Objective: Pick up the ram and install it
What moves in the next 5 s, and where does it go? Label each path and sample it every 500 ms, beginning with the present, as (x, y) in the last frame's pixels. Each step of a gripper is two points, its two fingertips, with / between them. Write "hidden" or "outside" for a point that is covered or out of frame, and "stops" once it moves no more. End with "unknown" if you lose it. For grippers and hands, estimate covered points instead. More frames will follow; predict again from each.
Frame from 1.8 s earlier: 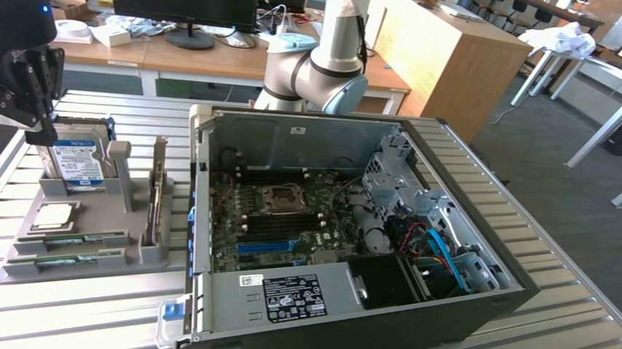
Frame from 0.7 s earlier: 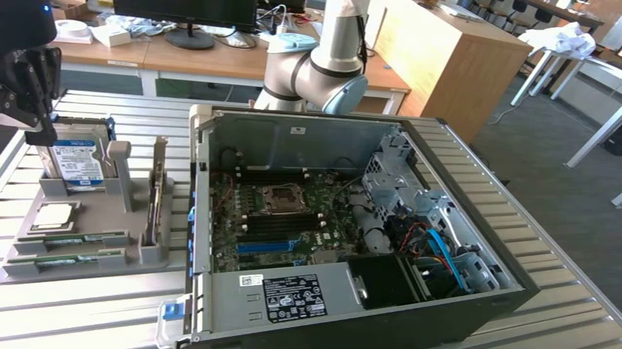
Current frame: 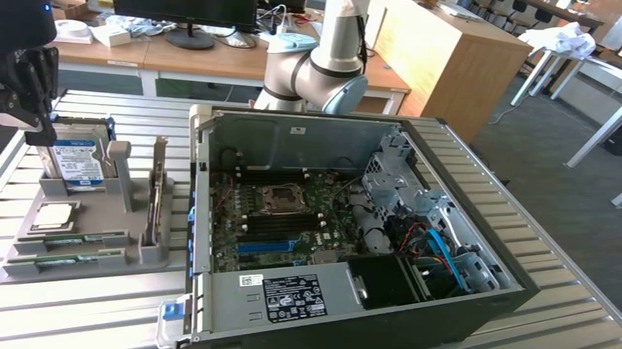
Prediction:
gripper: (44, 142)/(44, 143) (44, 142)/(44, 143) (46, 140)/(42, 145) (47, 137)/(41, 148) (49, 139)/(42, 150) (53, 142)/(46, 153) (55, 145)/(49, 156) (57, 149)/(51, 160) (58, 153)/(52, 164) (59, 155)/(53, 166) (60, 158)/(54, 169)

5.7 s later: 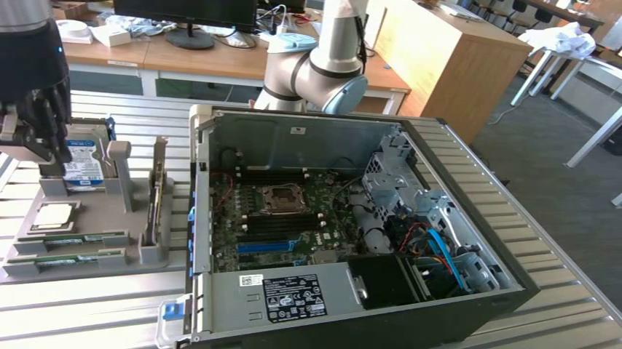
gripper: (61, 162)/(56, 174) (63, 168)/(58, 179) (65, 173)/(60, 184) (67, 177)/(62, 188) (69, 183)/(64, 194) (70, 187)/(66, 199) (72, 191)/(67, 202) (73, 195)/(68, 206) (74, 198)/(69, 209) (76, 202)/(71, 213) (77, 205)/(72, 216)

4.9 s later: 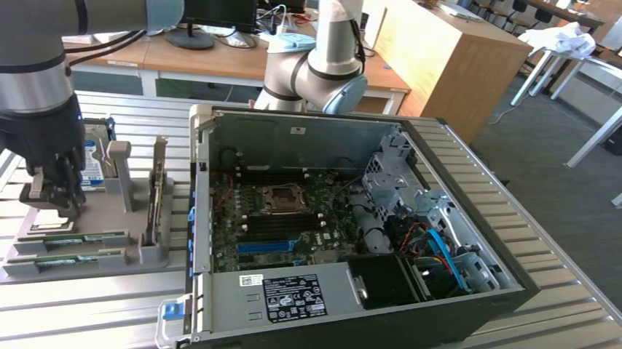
gripper: (76, 204)/(72, 215) (77, 207)/(73, 218) (78, 209)/(74, 220) (79, 211)/(75, 223) (80, 214)/(76, 225) (81, 216)/(77, 227) (81, 216)/(76, 227) (79, 219)/(75, 231) (78, 223)/(73, 235) (76, 227)/(72, 239) (75, 231)/(70, 243)

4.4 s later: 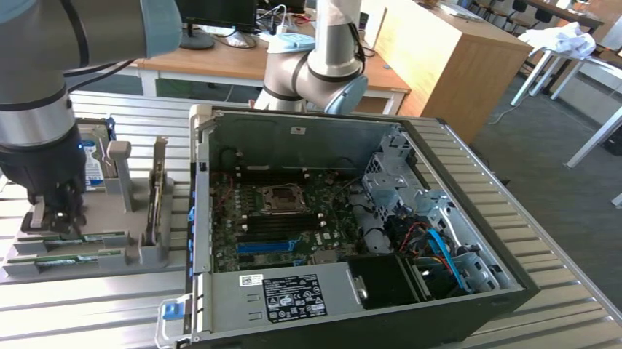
gripper: (77, 226)/(72, 238) (75, 231)/(71, 243) (75, 231)/(70, 243) (75, 233)/(71, 245) (76, 234)/(72, 246) (76, 234)/(72, 247) (76, 235)/(71, 247) (76, 236)/(72, 248) stops

